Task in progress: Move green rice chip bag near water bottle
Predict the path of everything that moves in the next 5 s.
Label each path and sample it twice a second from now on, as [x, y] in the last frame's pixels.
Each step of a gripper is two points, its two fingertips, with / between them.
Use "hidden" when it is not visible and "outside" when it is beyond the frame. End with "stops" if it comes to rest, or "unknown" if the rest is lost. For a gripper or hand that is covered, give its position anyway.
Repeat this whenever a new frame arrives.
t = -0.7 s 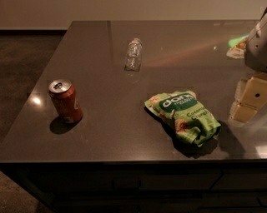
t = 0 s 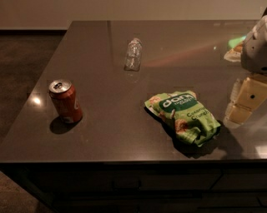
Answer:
green rice chip bag: [184, 116] [184, 116] [184, 116] [184, 116] [184, 116] [179, 111] [175, 106] [174, 94] [176, 80] [173, 74] [171, 72]
robot gripper: [229, 126]/[225, 58] [218, 133]/[219, 67] [207, 140]/[213, 76] [198, 144]/[208, 84] [196, 145]/[206, 87] [194, 134]/[200, 99] [193, 124]/[193, 111] [188, 106]/[189, 96] [185, 88]/[186, 79] [182, 81]/[183, 73] [181, 79]/[182, 71]

